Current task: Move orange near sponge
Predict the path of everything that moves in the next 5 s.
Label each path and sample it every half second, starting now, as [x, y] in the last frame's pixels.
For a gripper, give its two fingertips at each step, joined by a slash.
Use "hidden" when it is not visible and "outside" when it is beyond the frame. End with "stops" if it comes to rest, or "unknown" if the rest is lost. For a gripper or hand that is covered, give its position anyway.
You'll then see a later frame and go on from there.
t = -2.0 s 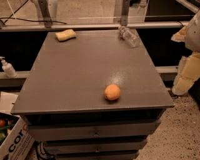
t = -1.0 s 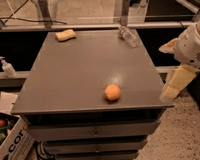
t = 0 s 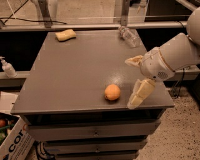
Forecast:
orange: [112, 92] [112, 92] [112, 92] [112, 92] [112, 92] [113, 92] [113, 91] [119, 79] [121, 69] [116, 68] [104, 61]
robot gripper: [125, 62]/[130, 107] [126, 62]/[130, 107] [125, 64]/[128, 109] [121, 67]/[124, 110] [116, 72]/[117, 109] [112, 77]/[112, 107] [112, 84]/[111, 101] [117, 73]/[116, 88] [118, 64]/[117, 78] [114, 64]/[112, 78] [103, 57]/[101, 70]

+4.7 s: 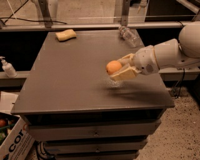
orange: [114, 68] [99, 57] [90, 47] [86, 41] [86, 41] [86, 38] [83, 34] [79, 32] [76, 33] stops
robot gripper: [112, 63]/[110, 78] [98, 53]/[96, 66] [90, 44]/[87, 56] [86, 38]/[83, 49] [86, 38]/[82, 49] [86, 35]/[82, 45] [84, 32]/[79, 40] [79, 30]/[74, 38] [76, 31]/[71, 38] stops

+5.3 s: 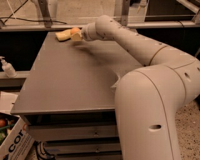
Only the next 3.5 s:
orange: [75, 32] [77, 33] [78, 34] [78, 36] stops
robot gripper: [76, 30]/[71, 37] [78, 30]/[72, 37] [81, 29]/[71, 39] [84, 28]/[67, 43] [88, 27]/[67, 44] [91, 27]/[71, 45] [95, 27]/[76, 46] [101, 28]/[84, 47]

